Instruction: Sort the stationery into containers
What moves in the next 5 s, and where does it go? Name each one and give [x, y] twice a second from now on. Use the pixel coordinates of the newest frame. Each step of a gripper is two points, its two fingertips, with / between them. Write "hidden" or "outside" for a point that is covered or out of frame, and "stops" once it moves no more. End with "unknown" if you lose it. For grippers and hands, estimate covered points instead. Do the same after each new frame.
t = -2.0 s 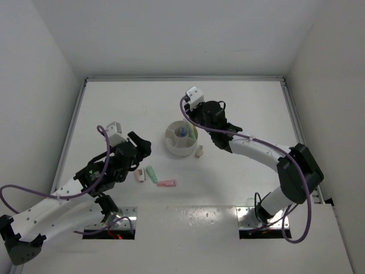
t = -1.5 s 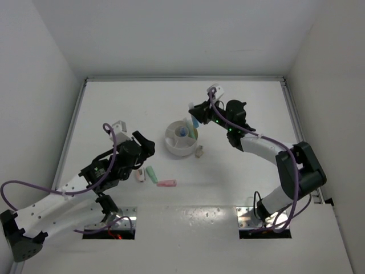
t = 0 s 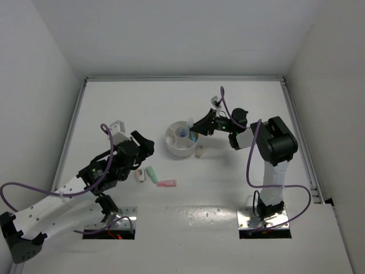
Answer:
blue highlighter: [192, 131] [184, 125] [177, 123] [174, 124] stops
green highlighter: [152, 174] [152, 174] [152, 174] [152, 174] [152, 174] [152, 174] [152, 174] [152, 174] [152, 175] [155, 166] hidden
robot's left gripper: [141, 147]/[152, 141] [141, 147]/[152, 142] [152, 148]/[152, 148] [154, 158]/[157, 156] [149, 165]/[160, 157] [147, 169]/[158, 161] [147, 175]/[158, 167] [148, 174]/[157, 168] [150, 174]/[154, 172] [160, 146]/[164, 145] [165, 140]/[170, 141]
robot's right gripper: [191, 128]/[191, 126] [192, 122]/[195, 113] [197, 106]/[205, 89] [211, 125]/[216, 119] [213, 126]/[217, 121] [214, 123]/[218, 118] [216, 120]/[221, 116] [219, 119]/[224, 115] [222, 116]/[227, 112] [222, 118]/[226, 114] [222, 119]/[225, 116]

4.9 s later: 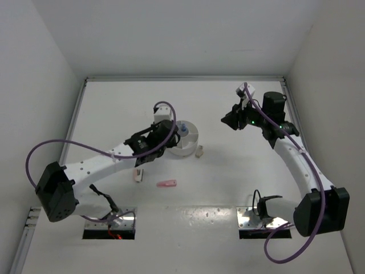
pink highlighter: [167, 183] [167, 183] [167, 183] [167, 183] [167, 183] [167, 183] [167, 183] [167, 183] [167, 183] [168, 182] [170, 175]
robot's left gripper: [169, 135]/[174, 135] [164, 131]/[169, 131] [171, 131]/[176, 131] [172, 132]/[177, 132] [169, 130]/[178, 129] [163, 153]/[177, 145] [161, 163]/[167, 157] [116, 141]/[135, 129] [101, 147]/[119, 135] [96, 148]/[113, 134] [94, 149]/[109, 135]
robot's right gripper: [222, 119]/[225, 115] [221, 121]/[224, 118] [222, 121]/[225, 118] [223, 120]/[226, 117] [224, 120]/[227, 117] [224, 120]/[227, 118] [216, 136]/[220, 127] [191, 173]/[187, 159] [164, 191]/[163, 180] [165, 184]/[165, 178] [167, 173]/[167, 170]

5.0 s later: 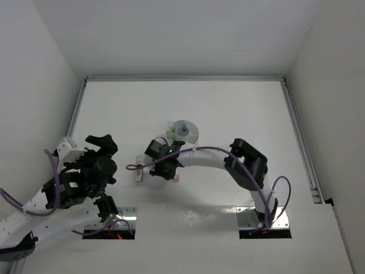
pink highlighter: [170, 178] [166, 134] [172, 128] [171, 134] [170, 136] [172, 137] stops
robot's left gripper: [94, 149]/[109, 135] [94, 150]/[109, 136] [96, 150]/[111, 136] [96, 150]/[112, 136] [97, 150]/[112, 136] [97, 150]/[112, 136] [120, 145]/[120, 145] [126, 169]/[143, 158] [132, 172]/[149, 166] [135, 178]/[147, 174] [142, 173]/[149, 171]
robot's right gripper: [167, 176]/[168, 173] [163, 128]/[165, 124] [172, 127]/[174, 124] [167, 132]/[168, 129] [168, 135]/[169, 133] [168, 134]/[172, 129] [168, 131]/[168, 130] [183, 112]/[191, 99] [197, 121]/[199, 117] [201, 119]/[204, 115] [202, 121]/[205, 117]

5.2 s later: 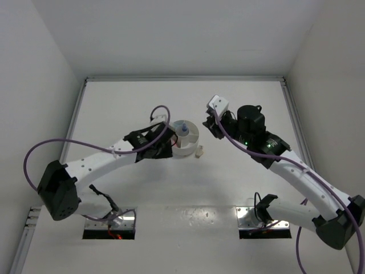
small pink and white stapler: hidden hidden hidden [189, 132] [186, 133] [184, 135] [184, 135] [185, 136] [186, 138] [187, 139] [188, 141]
robot's left gripper: [163, 154]/[170, 153] [183, 136]/[191, 137] [190, 137]/[198, 136] [186, 138]/[193, 137] [183, 138]/[190, 136] [181, 139]/[190, 136] [183, 138]/[189, 136] [184, 137]/[190, 136] [184, 139]/[190, 138] stops
robot's right gripper: [204, 122]/[207, 118] [216, 116]/[218, 113] [220, 113]/[222, 111] [222, 111]/[225, 109] stops

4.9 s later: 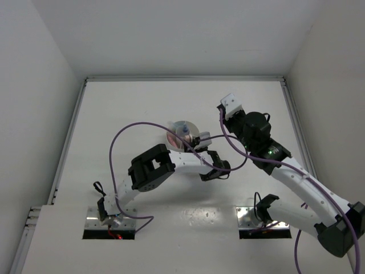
robot's left gripper: [184, 140]/[190, 139] [178, 142]/[189, 139] [185, 144]/[201, 142] [123, 125]/[139, 117] [134, 133]/[158, 131] [128, 127]/[151, 125] [126, 128]/[149, 126] stops
robot's right gripper: [224, 110]/[226, 108] [224, 110]/[226, 109] [223, 111]/[231, 106] [224, 118]/[224, 117] [204, 148]/[212, 142] [200, 153]/[209, 149] [198, 149]/[206, 146] [200, 149]/[209, 143] [204, 155]/[208, 143] [200, 157]/[202, 144] [201, 160]/[203, 147]

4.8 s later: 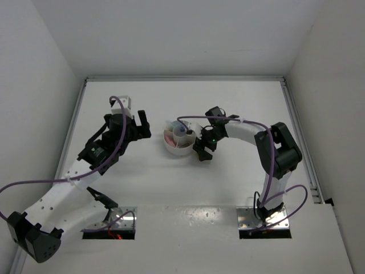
off-white eraser: hidden hidden hidden hidden [201, 130] [193, 121] [187, 118] hidden hidden hidden hidden
robot's right gripper: [200, 160]/[203, 147] [204, 163]/[205, 153] [204, 168]/[204, 160] [205, 164]/[205, 161] [208, 151]/[209, 149] [195, 115]/[198, 113] [187, 120]/[189, 119] [184, 125]/[192, 120] [201, 120]/[201, 119] [207, 161]/[206, 150] [203, 161]/[201, 150]

